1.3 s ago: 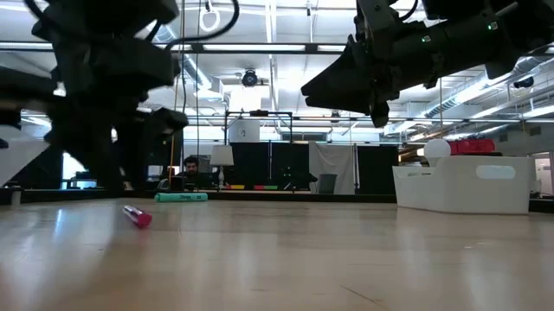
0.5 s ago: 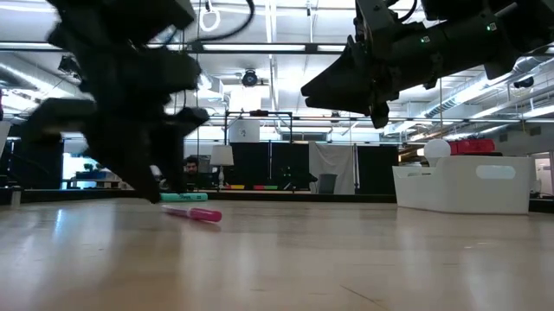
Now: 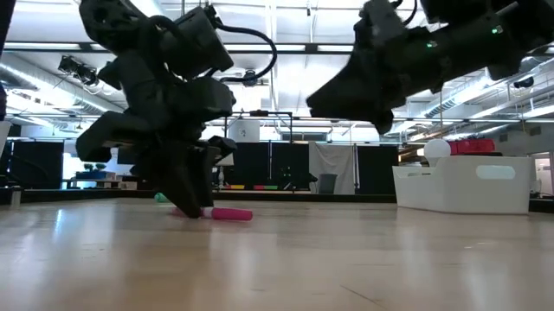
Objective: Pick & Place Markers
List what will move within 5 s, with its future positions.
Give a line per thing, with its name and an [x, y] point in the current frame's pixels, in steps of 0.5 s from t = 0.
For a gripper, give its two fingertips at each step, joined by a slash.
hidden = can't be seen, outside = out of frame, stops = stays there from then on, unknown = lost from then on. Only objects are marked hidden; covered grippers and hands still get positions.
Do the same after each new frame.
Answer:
pink marker: [212, 213] [249, 150] [285, 86] [314, 35] hidden hidden hidden hidden hidden hidden hidden
robot's left gripper: [203, 229]/[191, 233] [286, 164]/[285, 164] [327, 37]/[328, 34] [325, 23]/[326, 19] [325, 22]/[326, 15] [325, 33]/[329, 6] [324, 50]/[329, 22] stops
robot's right gripper: [306, 102]/[309, 111] [372, 111]/[372, 118] [355, 60]/[355, 71] outside/[346, 8] outside outside outside outside outside outside outside

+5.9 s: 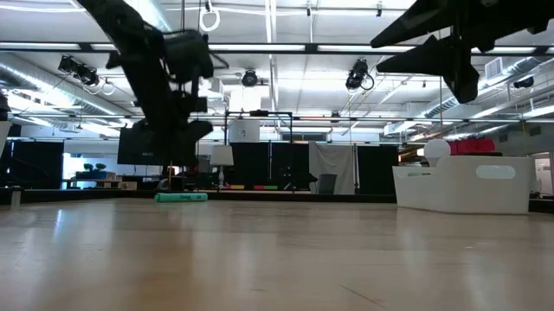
teal marker: [181, 197] [181, 197] [188, 197] [222, 194] [236, 162] [250, 130] [306, 111] [388, 102] hidden hidden hidden
robot's left gripper: [184, 163]/[195, 166] [155, 194]/[170, 198] [167, 198]/[171, 199] [191, 199]/[192, 198] [220, 140]/[217, 136] [217, 133]/[214, 128] [217, 134]/[214, 128] [227, 138]/[223, 125] [228, 138]/[227, 127] stops
robot's right gripper: [371, 45]/[376, 66] [373, 48]/[377, 69] [373, 48]/[377, 69] [374, 51]/[375, 68] [337, 110]/[336, 122] [287, 97]/[285, 113] [281, 112]/[282, 117] [383, 102]/[384, 104] [457, 106]/[460, 105] [438, 170]/[442, 168] [441, 181]/[455, 177]

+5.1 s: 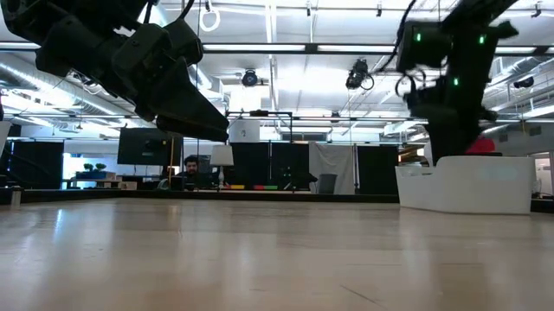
robot's left gripper: [228, 138]/[227, 127] [227, 138]/[227, 127] [228, 138]/[229, 128] [228, 138]/[231, 128] [227, 138]/[231, 128] [227, 138]/[232, 128] [233, 127]/[237, 117] [194, 119]/[194, 118] [173, 90]/[173, 90] [144, 67]/[144, 67] [137, 58]/[137, 58]
robot's right gripper: [438, 170]/[452, 167] [392, 49]/[391, 64] [422, 30]/[415, 43] [449, 38]/[441, 47] [453, 64]/[448, 68] [454, 65]/[452, 67] [453, 70]/[450, 72] stops

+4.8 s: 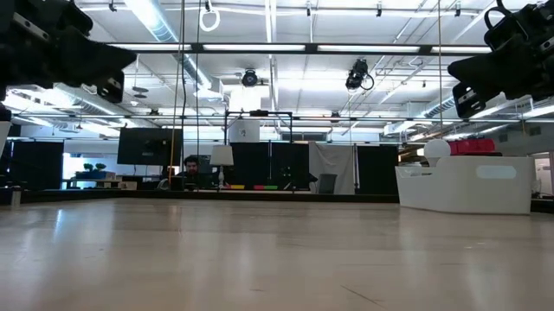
robot's left gripper: [135, 58]/[135, 58] [134, 69]/[134, 68] [135, 67]/[134, 66] [135, 66]/[134, 64] [135, 65]/[134, 64] [135, 65]/[134, 64] [135, 65]/[134, 64] [133, 72]/[132, 71] [132, 63]/[130, 61] [132, 58]/[131, 57] [133, 58]/[131, 56]
robot's right gripper: [453, 69]/[450, 71] [453, 69]/[450, 71] [453, 69]/[450, 71] [456, 58]/[453, 60] [453, 62]/[451, 64] stops

